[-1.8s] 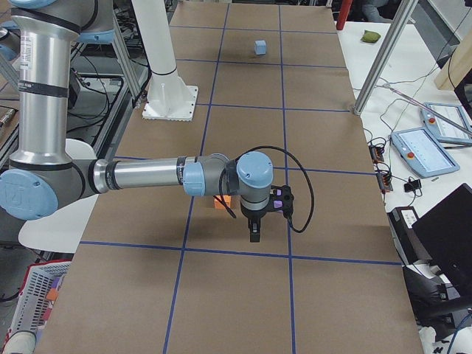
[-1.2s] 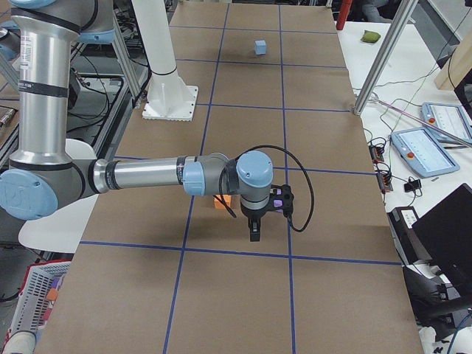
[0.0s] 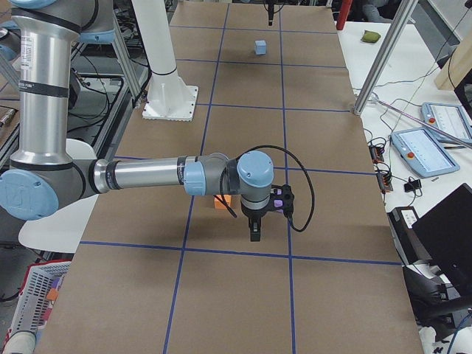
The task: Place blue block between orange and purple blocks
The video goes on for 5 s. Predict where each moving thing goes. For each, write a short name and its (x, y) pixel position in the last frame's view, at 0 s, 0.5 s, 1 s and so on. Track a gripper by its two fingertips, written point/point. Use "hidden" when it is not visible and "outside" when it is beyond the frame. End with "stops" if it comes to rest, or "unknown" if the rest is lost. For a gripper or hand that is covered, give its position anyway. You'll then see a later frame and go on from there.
light blue block: (260, 47) (260, 47) (260, 47) (261, 47) (262, 50) (262, 66) (261, 83) (261, 97) (260, 101) stops
robot's left gripper: (270, 23)/(270, 29) (265, 39)/(266, 46) (261, 46)/(261, 54) (258, 51)/(259, 55) (261, 51)/(261, 56) (262, 68)/(262, 72) (260, 91)/(260, 97) (259, 101)/(258, 107) (260, 100)/(259, 109) (265, 78)/(266, 87) (269, 55)/(268, 64)
robot's right gripper: (254, 211)/(255, 236) (253, 211)/(255, 237) (253, 211)/(255, 237) (254, 211)/(255, 237) (255, 209)/(256, 234) (260, 204)/(262, 229) (262, 198)/(265, 223) (280, 149)/(281, 173) (284, 103)/(284, 124) (278, 69)/(277, 89) (263, 56)/(262, 71)

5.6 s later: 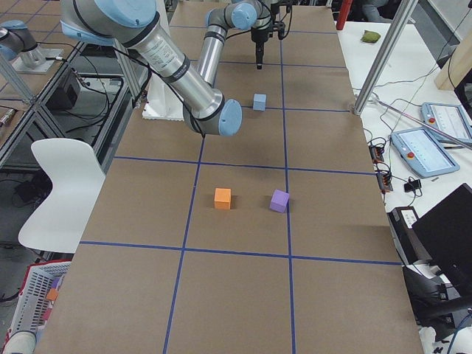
light blue block: (260, 102) (260, 102) (260, 101) (259, 98) (258, 95) (260, 102) (268, 127) (269, 175) (264, 192) (255, 196) (252, 200)
robot's left gripper: (274, 23)/(272, 32) (276, 12)/(273, 21) (276, 13)/(274, 22) (277, 13)/(274, 22) (277, 12)/(274, 21) (279, 2)/(275, 10) outside/(274, 4) stops
robot's right gripper: (261, 63)/(261, 75) (261, 82)/(261, 92) (259, 95)/(259, 105) (258, 100)/(257, 110) (256, 95)/(255, 101) (258, 97)/(258, 105) (265, 126)/(267, 135) (267, 170)/(269, 181) (262, 189)/(263, 201) (253, 192)/(254, 203) (248, 196)/(248, 207)

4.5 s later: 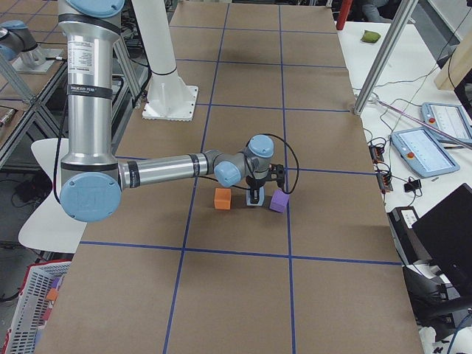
robot's right gripper: (253, 192)/(253, 203) (248, 196)/(248, 207) (248, 196)/(249, 212) (253, 186)/(254, 205) (261, 187)/(266, 208) (254, 208)/(262, 233) (244, 224)/(249, 251) (242, 229)/(245, 256) stops

